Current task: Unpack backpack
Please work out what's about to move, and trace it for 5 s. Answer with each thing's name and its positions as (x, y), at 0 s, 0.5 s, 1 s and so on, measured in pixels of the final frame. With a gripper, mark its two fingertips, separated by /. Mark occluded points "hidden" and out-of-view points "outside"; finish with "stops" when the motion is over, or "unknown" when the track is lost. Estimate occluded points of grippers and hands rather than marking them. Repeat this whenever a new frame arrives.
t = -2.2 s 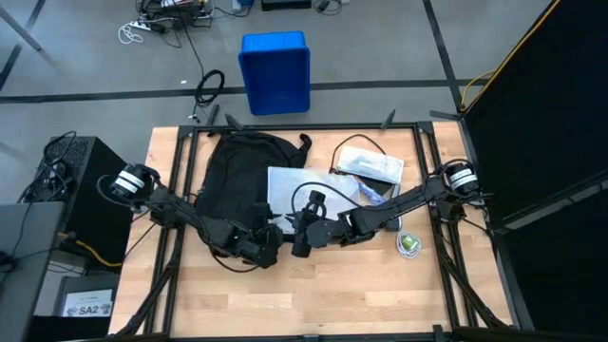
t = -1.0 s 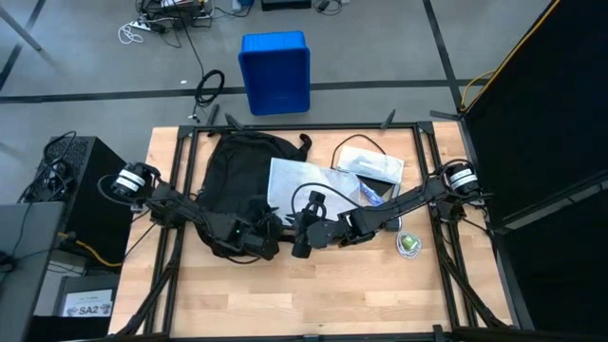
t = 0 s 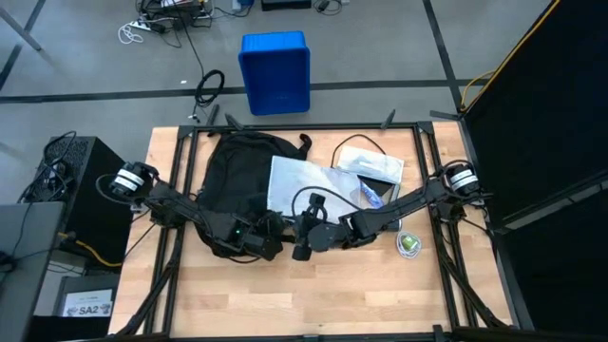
white mesh zipper pouch: (313, 197) (303, 205) (301, 204) (302, 208) (290, 224) (283, 208) (275, 192) (278, 186) (275, 184) (282, 207) (277, 220)
robot's left gripper: (282, 212)/(282, 212) (278, 205)/(278, 205) (279, 203)/(279, 203) (278, 206)/(278, 206) (265, 219)/(265, 219) (261, 202)/(261, 202) (261, 179)/(261, 179) (263, 179)/(263, 179) (256, 187)/(256, 187) (238, 200)/(238, 200) (245, 231)/(245, 231)
robot's right gripper: (286, 220)/(286, 220) (308, 227)/(308, 227) (301, 260)/(301, 257) (307, 251)/(307, 250) (307, 224)/(307, 224) (307, 240)/(308, 237) (315, 258)/(316, 247) (311, 231)/(318, 218) (314, 212)/(315, 210) (313, 225)/(313, 225) (313, 225)/(313, 225)

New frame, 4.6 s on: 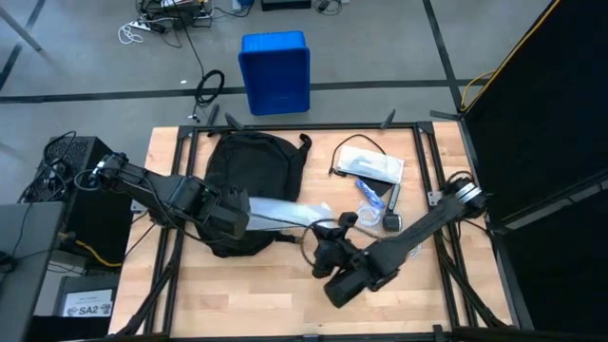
white mesh zipper pouch: (285, 214) (275, 221) (269, 216) (266, 213) (265, 214) (267, 211) (268, 202) (272, 192) (277, 195) (282, 194) (281, 191)
robot's left gripper: (236, 210)/(236, 210) (247, 229)/(247, 229) (240, 197)/(240, 197) (231, 182)/(231, 183) (230, 203)/(230, 210) (228, 199)/(228, 215) (228, 194)/(229, 195) (237, 189)/(237, 189) (245, 181)/(245, 181) (244, 173)/(244, 173) (243, 168)/(243, 168)
robot's right gripper: (313, 226)/(313, 226) (310, 223)/(310, 223) (300, 213)/(300, 213) (300, 206)/(300, 206) (300, 206)/(300, 206) (300, 205)/(300, 205) (305, 189)/(305, 189) (314, 180)/(314, 180) (313, 188)/(314, 185) (323, 203)/(325, 194) (366, 206)/(371, 199)

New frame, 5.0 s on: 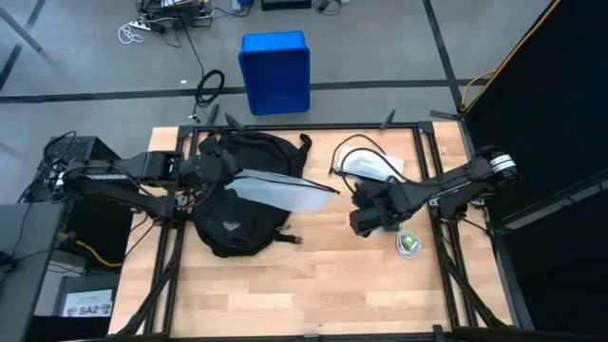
white mesh zipper pouch: (281, 191) (282, 193) (286, 196) (286, 196) (286, 197) (285, 196) (283, 195) (287, 194) (296, 193) (303, 214) (318, 222)
black and gray handheld gadget: (392, 211) (392, 211) (389, 208) (375, 194) (362, 180) (337, 185) (309, 195) (295, 197) (289, 194) (285, 204) (289, 211)
robot's left gripper: (243, 168)/(243, 168) (245, 171)/(245, 171) (250, 175)/(250, 175) (250, 176)/(250, 176) (250, 176)/(250, 176) (257, 171)/(257, 171) (262, 168)/(262, 168) (266, 172)/(266, 172) (267, 182)/(267, 182) (267, 184)/(267, 184) (259, 197)/(259, 197)
robot's right gripper: (366, 206)/(371, 199) (387, 200)/(400, 192) (387, 206)/(400, 202) (392, 201)/(395, 200) (365, 186)/(367, 184) (316, 189)/(317, 185) (290, 200)/(291, 194) (278, 211)/(278, 206) (279, 195)/(281, 191) (276, 211)/(276, 206) (284, 218)/(285, 213)

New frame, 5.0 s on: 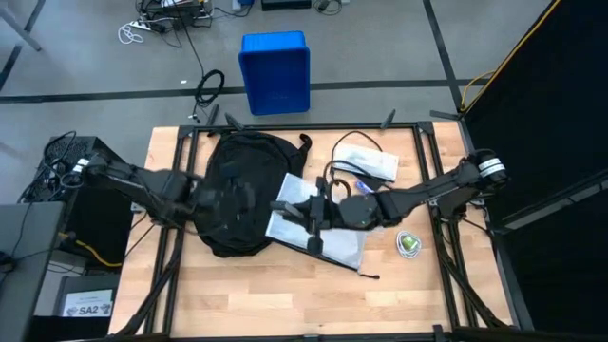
white mesh zipper pouch: (318, 222) (319, 222) (319, 222) (321, 217) (323, 212) (326, 208) (332, 208) (329, 210) (325, 210) stops
black and gray handheld gadget: (289, 211) (296, 221) (296, 221) (297, 222) (297, 223) (299, 227) (304, 247) (302, 250) (309, 252) stops
clear bag with coiled white cable: (365, 218) (365, 218) (365, 218) (366, 218) (367, 218) (371, 218) (380, 220) stops
robot's left gripper: (259, 197)/(259, 197) (280, 239)/(280, 239) (284, 233)/(282, 244) (281, 217)/(280, 230) (281, 206)/(281, 217) (282, 202)/(282, 203) (288, 205)/(288, 205) (289, 203)/(289, 203) (276, 213)/(276, 213) (274, 235)/(274, 236) (280, 216)/(275, 228)
robot's right gripper: (284, 218)/(285, 213) (293, 226)/(294, 221) (293, 226)/(294, 222) (293, 227)/(294, 222) (293, 227)/(294, 222) (294, 232)/(295, 227) (298, 256)/(299, 251) (292, 254)/(293, 250) (303, 255)/(305, 250) stops

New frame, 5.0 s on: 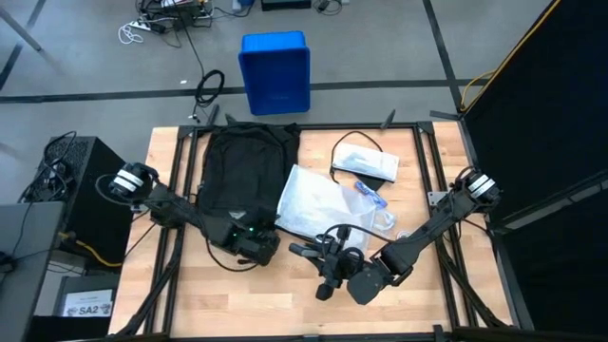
white mesh zipper pouch: (324, 210) (327, 209) (324, 212) (312, 232) (311, 249) (309, 243) (296, 240) (303, 251) (309, 257) stops
black and gray handheld gadget: (309, 249) (309, 251) (316, 258) (335, 270) (342, 260) (331, 243) (328, 232) (324, 230) (316, 226) stops
robot's left gripper: (280, 216)/(275, 228) (285, 214)/(282, 222) (285, 218)/(285, 218) (286, 238)/(286, 238) (285, 229)/(285, 229) (282, 227)/(282, 227) (279, 220)/(279, 220) (272, 236)/(272, 236) (274, 231)/(274, 231) stops
robot's right gripper: (303, 252)/(305, 247) (303, 254)/(304, 249) (307, 263)/(308, 258) (327, 282)/(327, 276) (332, 272)/(333, 266) (320, 254)/(321, 248) (319, 239)/(320, 234) (318, 240)/(319, 234) (309, 234)/(309, 228) stops

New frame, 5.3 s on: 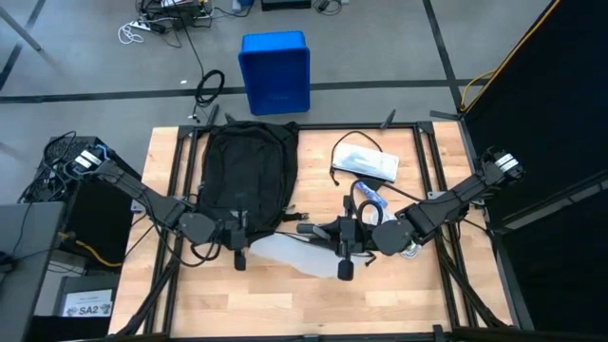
white mesh zipper pouch: (307, 255) (306, 256) (302, 256) (300, 253) (300, 242) (300, 227) (305, 217) (304, 211) (303, 218) (295, 270) (299, 302)
black and gray handheld gadget: (316, 230) (313, 243) (308, 251) (305, 248) (308, 235) (315, 222) (316, 213) (314, 208) (313, 225) (316, 260) (307, 256)
robot's left gripper: (276, 231)/(276, 231) (276, 229)/(276, 229) (276, 227)/(276, 227) (277, 224)/(277, 224) (276, 225)/(276, 225) (275, 222)/(275, 222) (269, 213)/(269, 213) (268, 202)/(268, 202) (282, 222)/(282, 222) (280, 257)/(280, 257) (281, 267)/(281, 267)
robot's right gripper: (310, 239)/(311, 233) (307, 255)/(307, 250) (306, 263)/(306, 258) (305, 255)/(306, 251) (309, 241)/(310, 237) (321, 232)/(322, 228) (321, 220)/(323, 216) (318, 210)/(319, 207) (319, 233)/(320, 229) (323, 267)/(322, 262) (312, 262)/(312, 258)

